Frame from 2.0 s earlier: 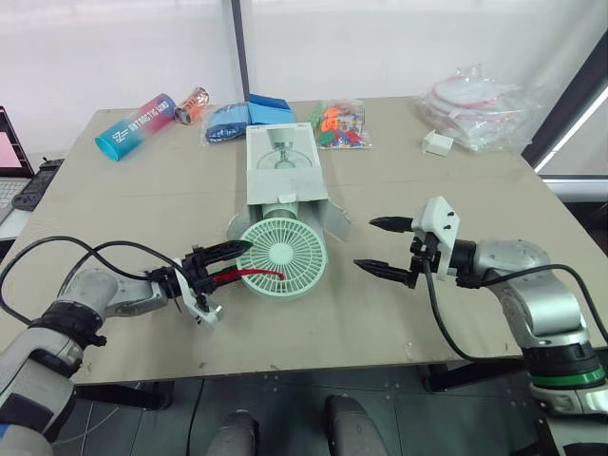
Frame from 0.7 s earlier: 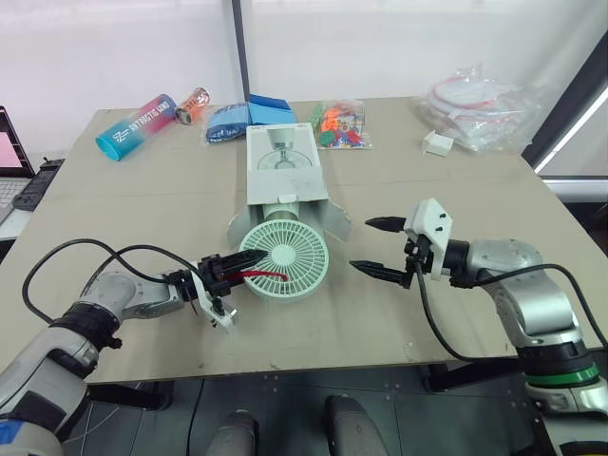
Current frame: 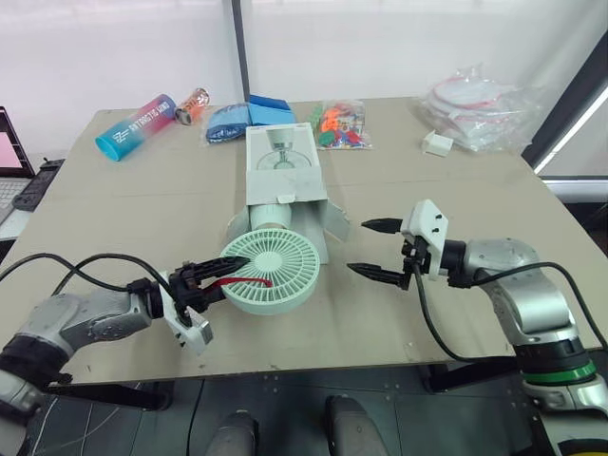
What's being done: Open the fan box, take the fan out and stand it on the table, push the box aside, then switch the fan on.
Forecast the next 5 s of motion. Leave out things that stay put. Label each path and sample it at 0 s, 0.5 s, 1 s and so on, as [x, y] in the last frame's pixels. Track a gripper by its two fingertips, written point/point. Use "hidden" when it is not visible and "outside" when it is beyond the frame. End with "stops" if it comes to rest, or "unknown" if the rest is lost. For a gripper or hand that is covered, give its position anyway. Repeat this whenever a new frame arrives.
mint green desk fan: [272, 249] [268, 264] [236, 252] [166, 213] [108, 190] [88, 196] [69, 202] stops
left gripper: [251, 259]/[246, 286] [239, 254]/[247, 289] [202, 239]/[221, 274] [128, 207]/[156, 234] [68, 182]/[101, 204] [47, 181]/[81, 203] [27, 181]/[62, 202] [8, 177]/[31, 181] [34, 172]/[57, 161] [150, 230]/[183, 250] [208, 256]/[238, 286]
right gripper: [361, 224]/[346, 264] [355, 223]/[342, 264] [346, 222]/[336, 264] [320, 206]/[312, 250] [296, 192]/[289, 237] [291, 196]/[284, 241] [286, 200]/[279, 245] [282, 205]/[278, 250] [282, 207]/[277, 251] [297, 185]/[282, 225] [325, 189]/[300, 220]

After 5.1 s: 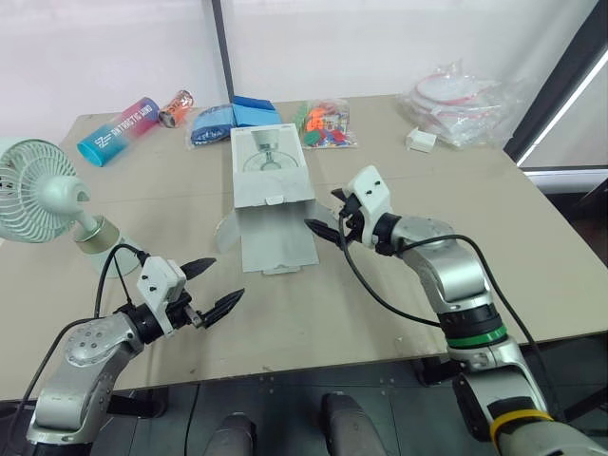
white cardboard fan box: [274, 189] [274, 189] [275, 193] [277, 201] [349, 200] [408, 199] [421, 204] [433, 209] [443, 208] stops
left gripper: [217, 259]/[245, 289] [220, 269]/[249, 296] [214, 271]/[245, 297] [216, 268]/[248, 296] [245, 267]/[271, 303] [263, 265]/[283, 306] [252, 264]/[273, 302] [241, 262]/[263, 297] [196, 265]/[232, 294] [116, 265]/[164, 284] [19, 252]/[69, 261]
right gripper: [331, 192]/[304, 220] [313, 196]/[296, 214] [308, 198]/[305, 204] [318, 194]/[315, 201] [388, 204]/[385, 211] [438, 208]/[432, 221] [437, 198]/[421, 225] [435, 187]/[410, 229] [325, 201]/[315, 246] [273, 199]/[267, 243] [252, 189]/[243, 232]

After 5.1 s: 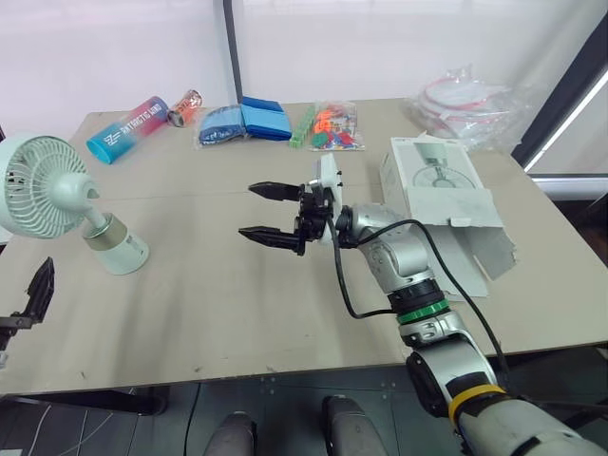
mint green desk fan: [70, 201] [68, 201] [65, 200] [63, 199] [132, 193] [184, 181] [206, 180] [218, 178] [228, 177] [231, 175] [233, 176]
white cardboard fan box: [443, 208] [441, 207] [440, 207] [438, 206] [438, 206] [438, 206] [438, 203] [438, 203] [437, 203] [434, 201] [432, 200]
left gripper: [0, 249]/[50, 256] [0, 232]/[46, 241] [0, 215]/[41, 225] [0, 198]/[36, 210] [82, 184]/[118, 195] [144, 165]/[177, 180] [171, 163]/[200, 178] [184, 160]/[211, 175] [193, 163]/[221, 179] [191, 170]/[222, 188] [178, 183]/[219, 207]
right gripper: [248, 187]/[238, 230] [251, 190]/[242, 233] [255, 193]/[245, 236] [258, 196]/[248, 239] [251, 181]/[237, 224] [249, 175]/[226, 209] [252, 179]/[226, 209] [250, 184]/[229, 205] [248, 187]/[237, 199] [251, 186]/[240, 198] [253, 187]/[243, 198]

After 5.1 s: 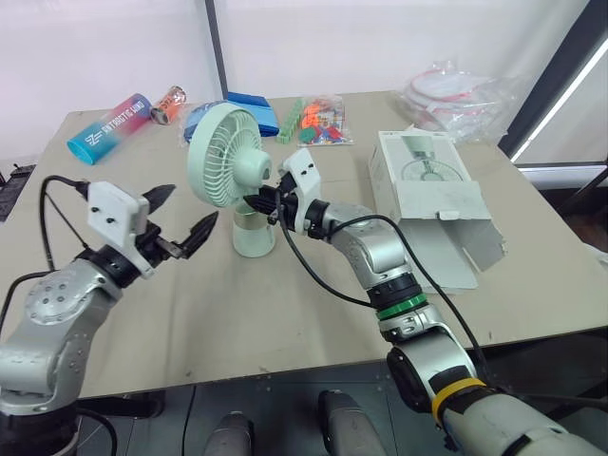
mint green desk fan: [234, 177] [240, 178] [259, 189] [268, 225] [270, 235] [273, 244] [275, 250] stops
left gripper: [176, 185]/[219, 211] [111, 171]/[159, 192] [150, 214]/[157, 215] [215, 260]/[219, 264] [230, 269]/[233, 274] [245, 279]/[248, 284] [256, 284]/[257, 290] stops
right gripper: [254, 187]/[243, 198] [259, 188]/[250, 199] [275, 200]/[268, 213] [280, 235]/[275, 249] [282, 242]/[277, 258] [283, 249]/[280, 266] [285, 253]/[282, 272] stops

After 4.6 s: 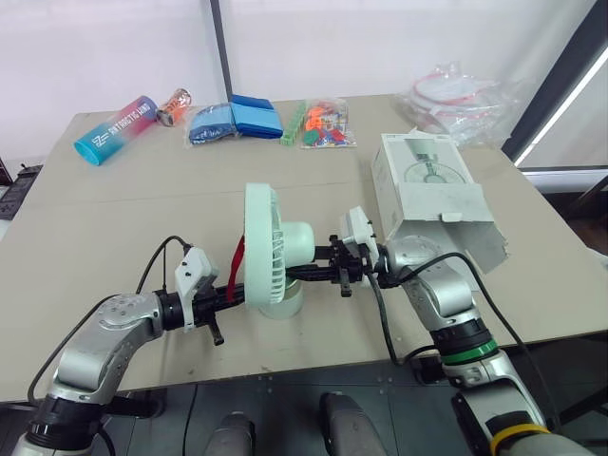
mint green desk fan: [276, 250] [278, 251] [279, 252] [279, 253] [279, 253] [279, 253] [276, 244] [260, 201] [249, 174] stops
left gripper: [257, 285]/[259, 291] [257, 285]/[259, 291] [257, 285]/[259, 291] [259, 284]/[260, 290] [261, 283]/[263, 289] [261, 284]/[263, 289] [255, 284]/[257, 290] [222, 285]/[224, 289] [203, 286]/[205, 289] [205, 287]/[208, 289] [201, 273]/[204, 277]
right gripper: [286, 254]/[283, 273] [287, 255]/[284, 274] [288, 256]/[285, 275] [289, 256]/[286, 276] [290, 256]/[287, 276] [290, 256]/[287, 276] [287, 249]/[284, 267] [275, 211]/[269, 224] [266, 185]/[258, 196] [264, 180]/[252, 200] [280, 189]/[265, 223]

